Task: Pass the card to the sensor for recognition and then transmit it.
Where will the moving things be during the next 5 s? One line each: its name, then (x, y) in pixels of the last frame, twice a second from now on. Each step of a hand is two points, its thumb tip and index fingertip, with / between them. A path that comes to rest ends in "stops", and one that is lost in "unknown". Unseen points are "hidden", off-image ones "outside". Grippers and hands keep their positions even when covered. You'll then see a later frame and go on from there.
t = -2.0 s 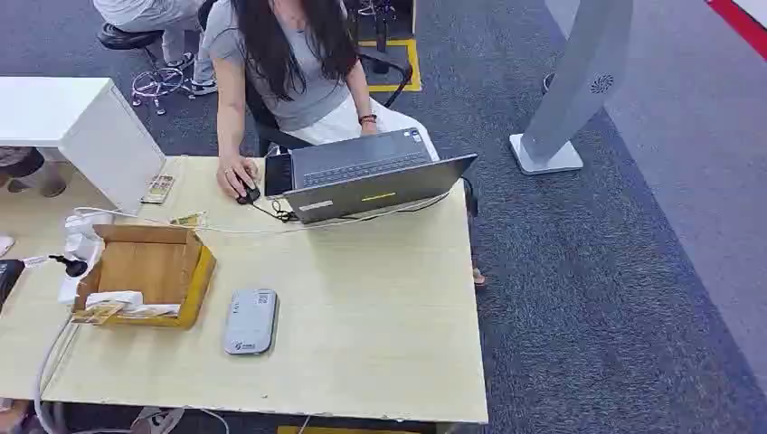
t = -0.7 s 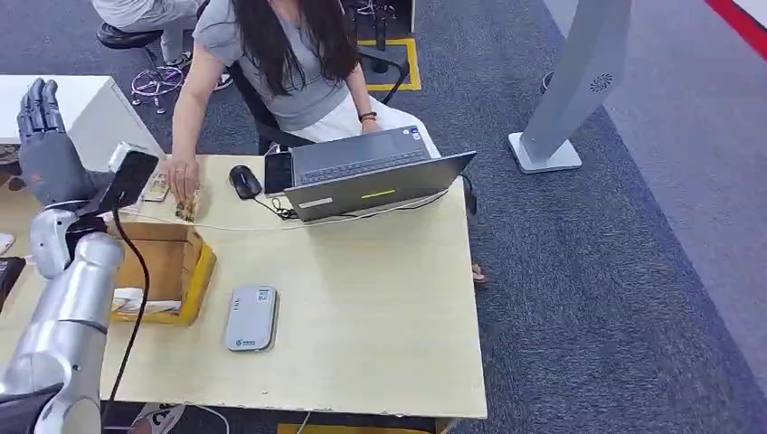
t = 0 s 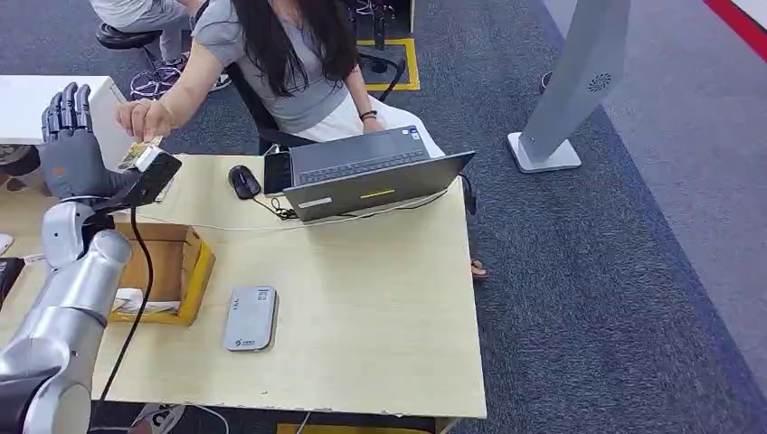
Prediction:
gold patterned card: (137, 152) (129, 157) (125, 165) (172, 200) (220, 235) (250, 259) (255, 272) (254, 278) (249, 263) (243, 248) (164, 110)
five-fingered robot hand: (129, 171)/(85, 85) (133, 169)/(125, 145) (125, 173)/(121, 162) (171, 206)/(168, 193) (217, 240)/(216, 224) (246, 264)/(247, 246) (249, 276)/(252, 259) (247, 281)/(250, 265) (242, 268)/(244, 251) (237, 254)/(238, 237) (159, 119)/(151, 102)
human hand on the left: (149, 135)/(138, 139) (151, 139)/(140, 146) (213, 163)/(209, 170) (217, 168)/(211, 175) (222, 173)/(214, 179) (224, 176)/(216, 182) (224, 176)/(216, 182) (224, 176)/(216, 181) (225, 176)/(216, 181) (225, 175)/(217, 181) (183, 114)/(168, 141)

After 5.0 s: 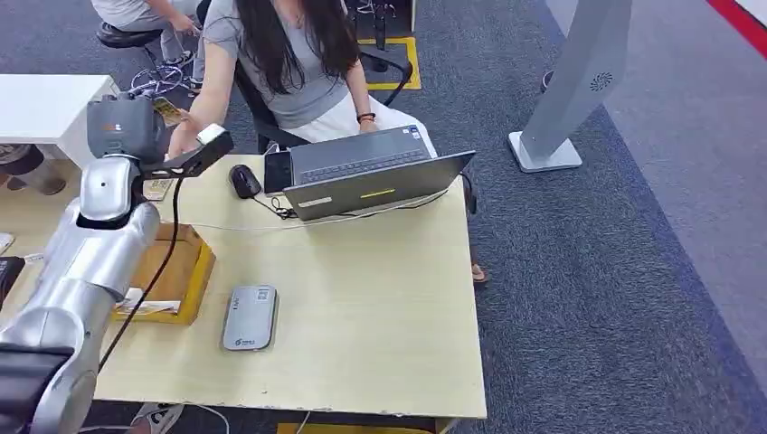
gold patterned card: (164, 110) (169, 126) (206, 191) (210, 206) stops
five-fingered robot hand: (159, 119)/(151, 102) (161, 132)/(150, 106) (170, 147)/(150, 80) (191, 282)/(165, 219) (171, 342)/(146, 276) (149, 352)/(128, 283) (133, 343)/(119, 275) (133, 344)/(121, 276) (136, 340)/(123, 271) (138, 334)/(125, 267) (146, 325)/(135, 262)
human hand on the left: (183, 114)/(168, 141) (176, 121)/(165, 135) (211, 180)/(203, 191) (215, 195)/(205, 206) stops

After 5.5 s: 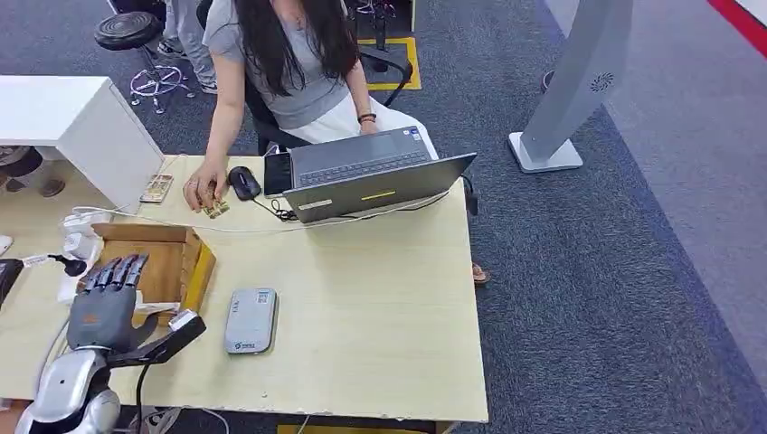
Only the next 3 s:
gold patterned card: hidden (155, 297) (147, 268) (125, 202) (118, 137) (162, 102) (202, 178)
five-fingered robot hand: (155, 315)/(145, 257) (149, 305)/(147, 278) (136, 271)/(137, 256) (115, 204)/(111, 187) (110, 141)/(104, 121) (148, 93)/(140, 62) (164, 131)/(131, 60)
human hand on the left: (219, 197)/(211, 206) (219, 197)/(211, 206) (219, 196)/(209, 205) (178, 179)/(179, 199) (137, 132)/(134, 151) (170, 109)/(162, 126) (197, 171)/(188, 182)

